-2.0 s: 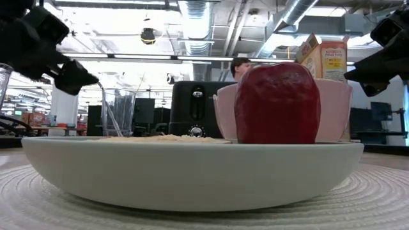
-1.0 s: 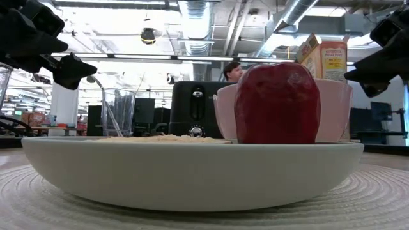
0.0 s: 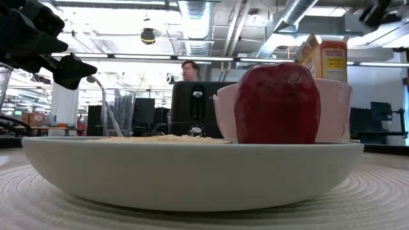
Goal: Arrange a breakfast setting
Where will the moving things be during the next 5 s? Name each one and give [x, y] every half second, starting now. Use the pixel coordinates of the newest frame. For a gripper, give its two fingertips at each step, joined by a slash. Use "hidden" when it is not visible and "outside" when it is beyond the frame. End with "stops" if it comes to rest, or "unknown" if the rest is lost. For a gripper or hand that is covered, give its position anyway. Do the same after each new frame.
robot's right gripper: outside outside [363, 4]/[370, 20] [372, 40]/[388, 49] [367, 57]/[397, 66] [345, 66]/[389, 74] [337, 81]/[377, 88] [332, 96]/[369, 102] [325, 105]/[361, 109] [320, 108]/[352, 114] [316, 106]/[347, 111]

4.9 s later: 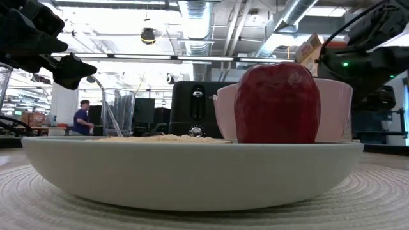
orange Panda Puffs cereal box: [326, 93] [328, 93] [330, 93] [335, 88] [337, 76] [335, 55] [331, 42] [329, 38] [327, 33] [326, 27] [328, 20]
robot's right gripper: [316, 105]/[347, 111] [322, 109]/[343, 112] [326, 111]/[340, 112] [329, 103]/[342, 103] [337, 84]/[349, 84] [338, 55]/[345, 53] [347, 47]/[346, 43] [360, 42]/[349, 38] [354, 46]/[341, 40] [345, 45]/[332, 37] [343, 37]/[331, 28]

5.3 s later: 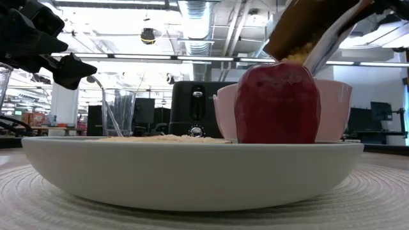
orange Panda Puffs cereal box: [328, 16] [327, 11] [323, 6] [324, 6] [323, 6] [323, 13] [323, 20] [328, 19] [333, 19] [335, 37] [337, 59]
robot's right gripper: [340, 33]/[328, 23] [332, 31]/[321, 21] [331, 24]/[321, 13] [331, 22]/[321, 10] [330, 21]/[320, 9] [332, 22]/[322, 11] [343, 31]/[332, 22] [352, 30]/[343, 24] [343, 21]/[348, 21] [340, 33]/[351, 35] [334, 64]/[347, 65]

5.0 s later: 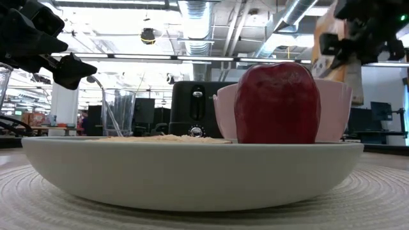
orange Panda Puffs cereal box: [337, 59] [331, 86] [323, 94] stops
robot's right gripper: [334, 64]/[347, 65] [327, 90]/[340, 91] [319, 98]/[336, 99] [317, 101]/[338, 103] [314, 98]/[342, 102] [311, 87]/[339, 97] [317, 71]/[340, 90] outside/[330, 29] outside/[347, 1] outside/[364, 1] outside/[354, 14]

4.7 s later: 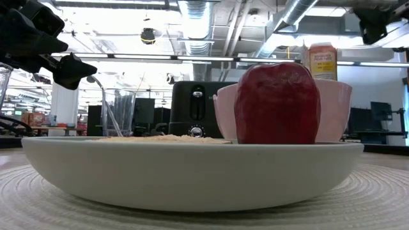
robot's left gripper: [94, 71]/[67, 52] [94, 71]/[67, 52] [94, 71]/[67, 52] [94, 71]/[67, 52] [94, 71]/[67, 52] [94, 71]/[67, 52] [99, 73]/[78, 52] [101, 82]/[101, 54] [95, 49]/[98, 29] [78, 53]/[86, 41] [71, 62]/[81, 54]
robot's right gripper: outside/[361, 8] outside/[349, 21] outside/[346, 44] [401, 7]/[347, 53] stops

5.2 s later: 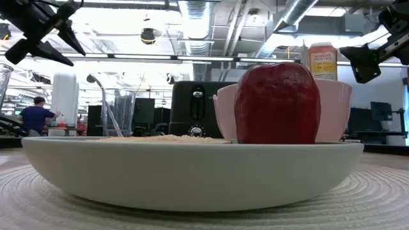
robot's left gripper: [74, 64]/[85, 56] [87, 69]/[98, 63] [92, 80]/[104, 75] [96, 85]/[109, 82] [106, 82]/[110, 80] [114, 78]/[114, 78] [116, 56]/[117, 56] [101, 47]/[104, 45] [80, 61]/[94, 57] [83, 75]/[98, 73] [91, 87]/[105, 84]

